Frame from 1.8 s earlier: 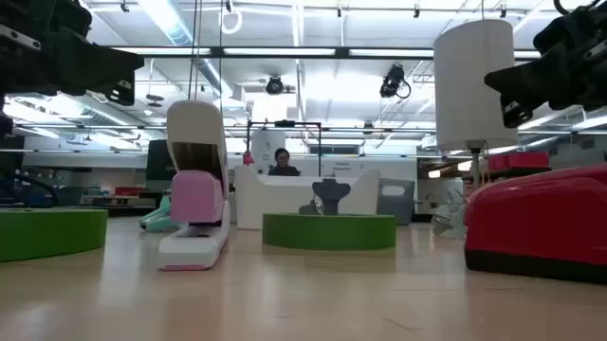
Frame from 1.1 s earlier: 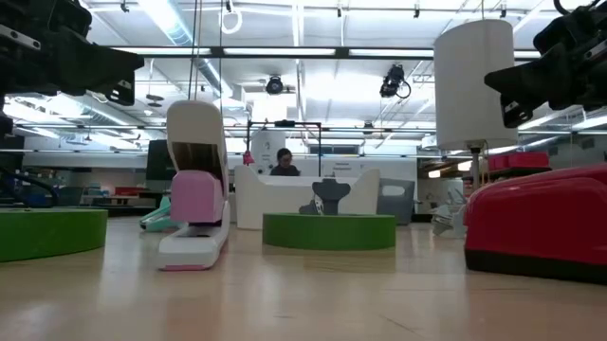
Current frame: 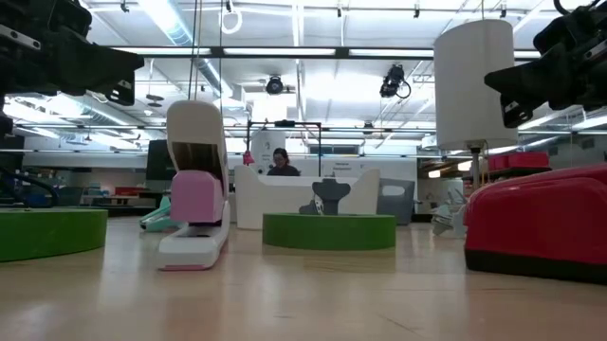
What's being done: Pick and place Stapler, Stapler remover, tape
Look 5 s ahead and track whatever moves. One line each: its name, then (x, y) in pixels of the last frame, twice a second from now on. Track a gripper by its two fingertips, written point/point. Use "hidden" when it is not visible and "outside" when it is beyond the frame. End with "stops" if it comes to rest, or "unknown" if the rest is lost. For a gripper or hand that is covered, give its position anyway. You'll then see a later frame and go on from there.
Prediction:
robot's right gripper: (488, 79)/(487, 80) (488, 79)/(487, 80) (488, 79)/(487, 80) (480, 75)/(480, 75) (486, 32)/(486, 32) (492, 8)/(491, 9) outside outside outside outside outside

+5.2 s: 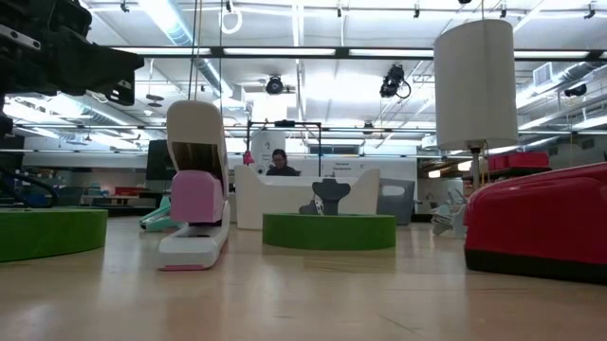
robot's right gripper: outside outside (417, 34)/(417, 34) (465, 75)/(463, 77) (508, 96)/(501, 102) (560, 127)/(533, 140) (576, 169)/(534, 181) (574, 195)/(532, 203) (583, 217)/(536, 217) (569, 233)/(526, 230) (563, 232)/(531, 230)

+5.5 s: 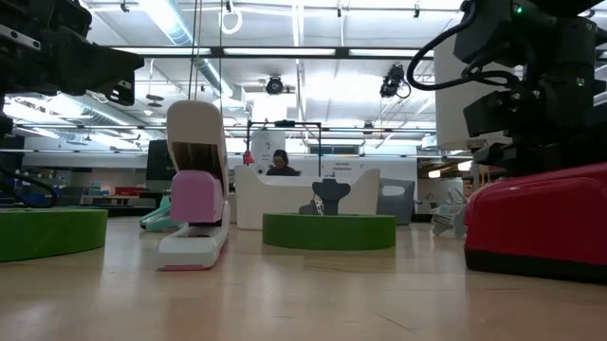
pink tape roll: hidden hidden (511, 131) (409, 53) (352, 30) (326, 57) (319, 86) (322, 92) (323, 97) stops
robot's right gripper: (555, 231)/(538, 231) (555, 226)/(541, 226) (467, 146)/(459, 150) (391, 77)/(388, 84) (345, 52)/(344, 59) (328, 64)/(330, 67) (322, 88)/(323, 90) (323, 93)/(325, 95) (326, 98)/(327, 100) stops

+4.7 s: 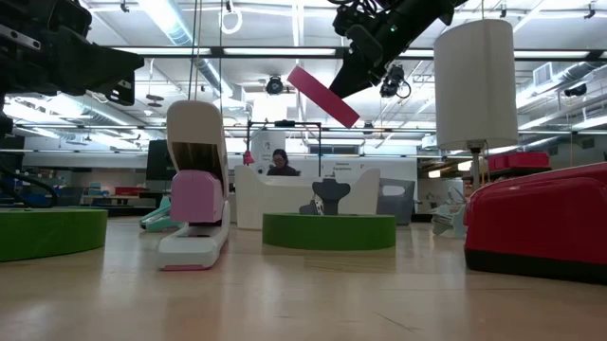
pink tape roll: (323, 97) (322, 101) (336, 123) (341, 127) (332, 126) (317, 129) (314, 135) (315, 141) (315, 147) (316, 156) (316, 164)
robot's right gripper: (325, 98)/(327, 100) (325, 103)/(327, 105) (347, 121)/(350, 120) (350, 123)/(354, 122) (331, 111)/(334, 113) (318, 122)/(320, 124) (317, 140)/(319, 142) (317, 140)/(319, 142) (317, 148)/(319, 149) (319, 166)/(321, 167) (319, 167)/(322, 167)

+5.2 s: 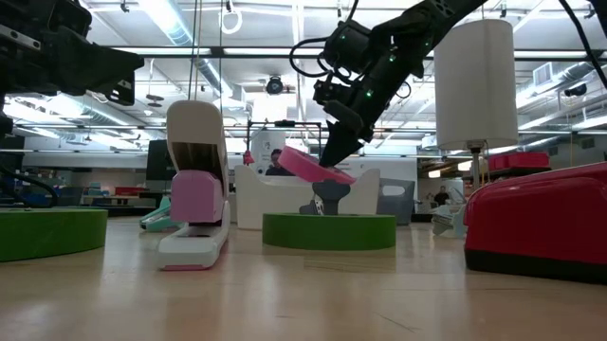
light gray staple remover: (451, 219) (451, 219) (451, 219) (451, 219) (451, 219) (451, 219) (451, 219) (451, 219) (448, 220) (447, 220) (431, 199)
robot's right gripper: (320, 167)/(323, 167) (318, 166)/(325, 168) (315, 145)/(323, 150) (326, 111)/(329, 119) (389, 140)/(385, 146) (432, 159)/(424, 164) (445, 202)/(432, 204) (451, 217)/(442, 218) (441, 216)/(438, 217) (436, 216)/(436, 216) (425, 193)/(425, 194)

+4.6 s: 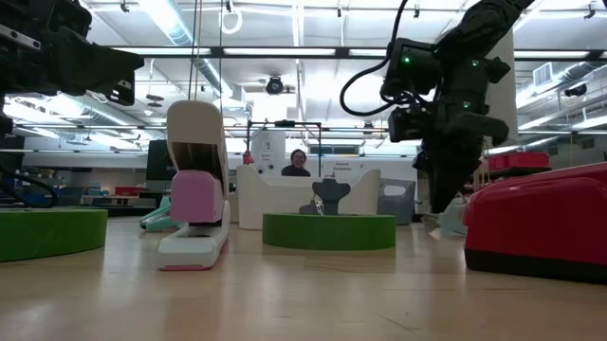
light gray staple remover: (447, 220) (427, 193) (373, 135) (355, 134) (359, 140) (368, 146) (371, 155) hidden hidden hidden hidden
robot's right gripper: (435, 215)/(435, 215) (419, 184)/(419, 184) (372, 127)/(372, 127) (354, 121)/(354, 121) (365, 131)/(365, 131) (374, 137)/(374, 137) (381, 150)/(381, 150) (375, 146)/(378, 147) (369, 142)/(377, 144) (367, 133)/(375, 135) (364, 107)/(370, 111)

